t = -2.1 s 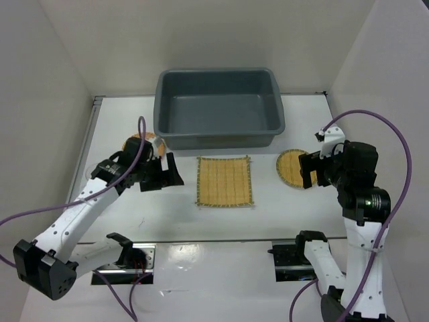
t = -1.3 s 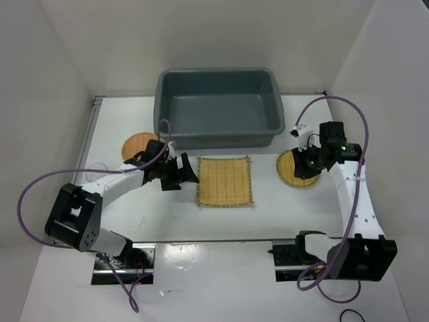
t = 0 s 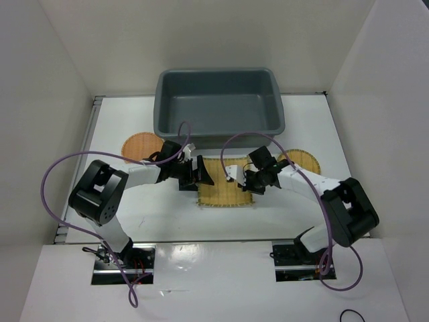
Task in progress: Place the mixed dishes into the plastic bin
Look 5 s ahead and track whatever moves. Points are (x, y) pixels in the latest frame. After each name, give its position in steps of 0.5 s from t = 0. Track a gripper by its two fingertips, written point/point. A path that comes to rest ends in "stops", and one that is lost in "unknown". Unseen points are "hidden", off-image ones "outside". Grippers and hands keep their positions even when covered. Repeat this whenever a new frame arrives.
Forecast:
square bamboo mat tray: (225, 182) (229, 180) (233, 179) (238, 166) (240, 90) (232, 111) (235, 114) stops
robot's left gripper: (199, 190)/(213, 184) (200, 190)/(214, 184) (219, 189)/(219, 189) (223, 183)/(223, 183) (230, 91)/(230, 90) (222, 126)/(223, 125) (224, 126)/(229, 120) (209, 114)/(221, 105) (171, 82)/(194, 77) (179, 91)/(205, 89) (170, 127)/(195, 126)
robot's right gripper: (249, 190)/(249, 190) (247, 189)/(247, 189) (249, 188)/(249, 188) (261, 156)/(278, 135) (281, 167)/(305, 156) (283, 163)/(309, 153) (282, 164)/(308, 153) (281, 164)/(306, 154) (323, 134)/(349, 134) (309, 178)/(325, 183) (305, 174)/(317, 181)

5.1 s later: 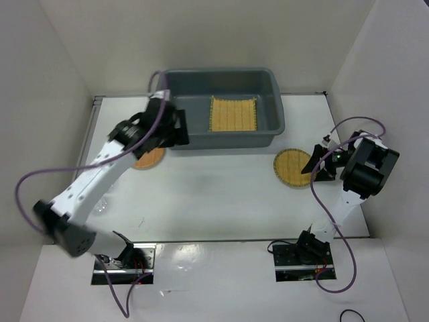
square bamboo mat tray: (233, 115) (233, 115) (233, 115) (233, 115) (233, 115) (233, 115) (233, 115) (234, 115) (246, 116) (259, 117) (259, 117)
round yellow bamboo plate: (295, 167) (295, 165) (302, 159) (303, 129) (276, 98) (240, 111) (233, 111) (234, 109) (248, 112) (261, 113) (261, 113)
gray plastic bin: (219, 108) (219, 108) (219, 108) (219, 108) (219, 108) (219, 108) (219, 108) (221, 108) (234, 109) (246, 109) (246, 109)
robot's left gripper: (160, 139)/(185, 136) (146, 151)/(168, 143) (144, 153)/(166, 145) (143, 155)/(164, 147) (141, 158)/(161, 148) (129, 173)/(147, 161) (122, 191)/(135, 176) (128, 188)/(141, 173) (129, 170)/(149, 157) (134, 163)/(150, 148) (145, 168)/(154, 150)
robot's right gripper: (301, 174)/(312, 181) (296, 181)/(296, 182) (323, 167)/(324, 167) (331, 128)/(332, 127) (292, 93)/(292, 92) (248, 106)/(249, 106) (244, 106)/(245, 106) (248, 104)/(253, 103) (260, 106)/(274, 105) (323, 75)/(344, 75) (319, 82)/(342, 80)

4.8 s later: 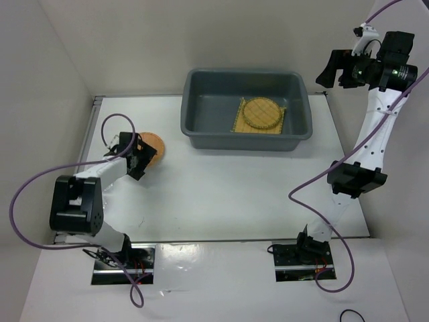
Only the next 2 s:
round orange woven plate: (143, 150) (146, 140) (147, 135) stops
robot's left gripper: (144, 171)/(155, 154) (149, 159)/(156, 141) (155, 154)/(155, 154) (154, 158)/(155, 149) (157, 150)/(156, 142)
robot's right gripper: (317, 80)/(338, 79) (326, 81)/(350, 80) (330, 81)/(354, 81) (328, 83)/(351, 82) (323, 90)/(346, 90)

